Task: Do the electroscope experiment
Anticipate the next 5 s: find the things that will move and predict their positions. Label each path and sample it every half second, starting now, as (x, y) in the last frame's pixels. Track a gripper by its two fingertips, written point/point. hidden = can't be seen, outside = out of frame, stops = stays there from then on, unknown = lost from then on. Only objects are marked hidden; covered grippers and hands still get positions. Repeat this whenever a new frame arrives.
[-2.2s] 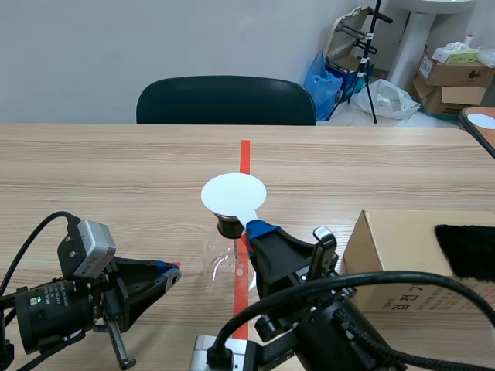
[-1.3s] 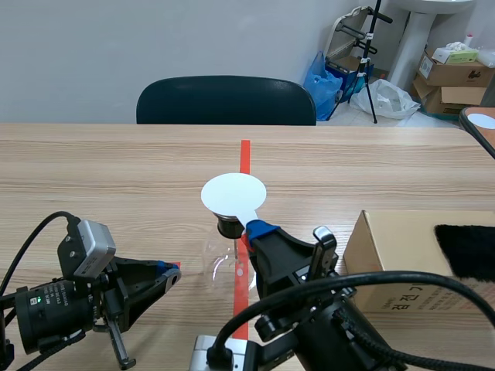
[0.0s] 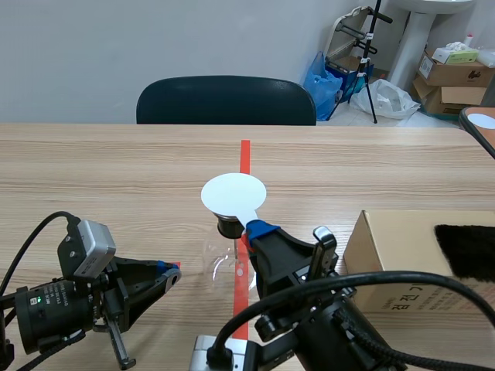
white round paddle with red-taped handle: (238, 205) (244, 203) (324, 188) (366, 189) (333, 187) (255, 199) (242, 204) (233, 207) (253, 202) (325, 189) (353, 189)
robot's right gripper: (251, 238)/(251, 237) (259, 235)/(259, 233) (329, 218)/(329, 217) (364, 218)/(365, 217) (332, 217)/(332, 216) (266, 232)/(266, 230) (246, 241)/(246, 239) (246, 241)/(246, 239) (262, 233)/(262, 232) (336, 217)/(337, 216) (362, 217)/(363, 216)

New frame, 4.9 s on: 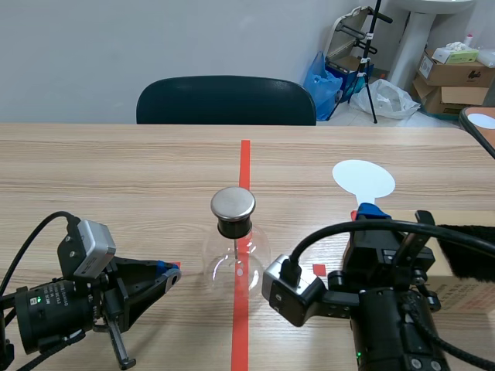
white round paddle with red-taped handle: (364, 189) (307, 191) (268, 197) (240, 204) (241, 204) (259, 198) (333, 189) (350, 187) stops
robot's right gripper: (363, 217)/(363, 216) (313, 219)/(313, 218) (256, 235)/(256, 234) (252, 237)/(252, 236) (252, 237)/(252, 236) (268, 230)/(268, 229) (340, 217)/(340, 216) (351, 217)/(351, 216) stops

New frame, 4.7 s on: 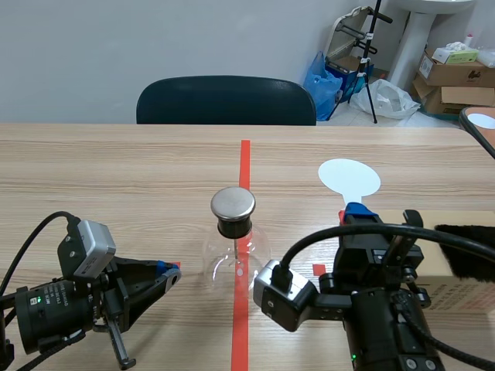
white round paddle with red-taped handle: (350, 187) (350, 187) (350, 187) (350, 187) (350, 187) (350, 187) (350, 187) (350, 188) (383, 184) (417, 185) (428, 206)
robot's left gripper: (180, 274)/(180, 274) (180, 274)/(180, 274) (180, 274)/(180, 274) (180, 274)/(180, 274) (180, 274)/(180, 274) (180, 274)/(180, 274) (180, 274)/(180, 274) (180, 274)/(180, 274) (180, 269)/(180, 269) (180, 266)/(180, 266) (167, 280)/(167, 280)
robot's right gripper: (351, 217)/(351, 216) (351, 217)/(351, 216) (351, 217)/(351, 216) (351, 217)/(351, 216) (351, 217)/(351, 216) (351, 217)/(351, 216) (351, 217)/(351, 216) (350, 217)/(351, 216) (382, 219)/(383, 218) (415, 215)/(416, 214) (442, 239)/(443, 238)

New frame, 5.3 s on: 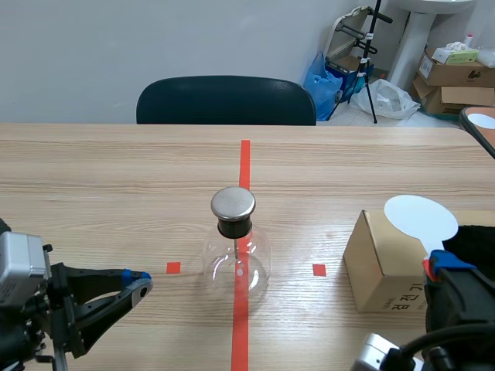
white round paddle with red-taped handle: (426, 230) (420, 253) (426, 249) (419, 256) (415, 261) stops
robot's left gripper: (151, 283)/(151, 283) (118, 315)/(118, 315) (45, 294)/(52, 339) outside outside stops
robot's right gripper: (436, 266)/(436, 265) (431, 288)/(431, 287) (434, 282)/(435, 281) (424, 298)/(425, 297) (422, 298)/(422, 297) (422, 298)/(422, 297) (417, 305)/(426, 290) (407, 324)/(439, 267) stops

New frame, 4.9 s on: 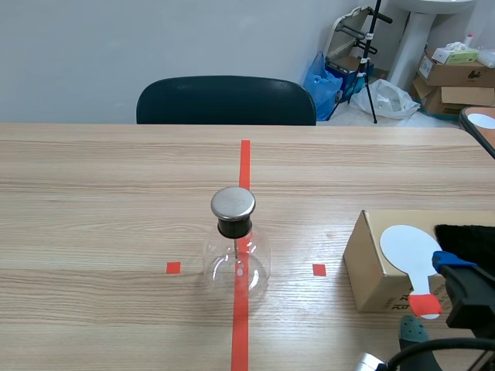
robot's left gripper: outside outside outside outside outside outside outside outside outside/(8, 293) (37, 218)/(81, 284) (67, 199)/(125, 245)
robot's right gripper: (407, 324)/(439, 267) (407, 324)/(439, 267) (407, 324)/(439, 267) (407, 324)/(439, 267) (407, 324)/(439, 267) (407, 324)/(439, 267) (415, 350)/(457, 293) (453, 349)/outside (445, 246)/outside (375, 177)/(468, 120) (296, 209)/(377, 145)

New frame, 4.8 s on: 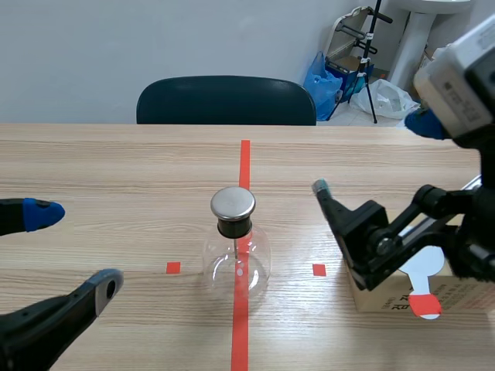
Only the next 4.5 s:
robot's left gripper: (67, 215)/(119, 271) (69, 182)/(129, 233) (71, 186)/(131, 241) stops
robot's right gripper: (319, 196)/(402, 135) (295, 224)/(372, 160) (307, 217)/(384, 154) (309, 213)/(387, 151) stops

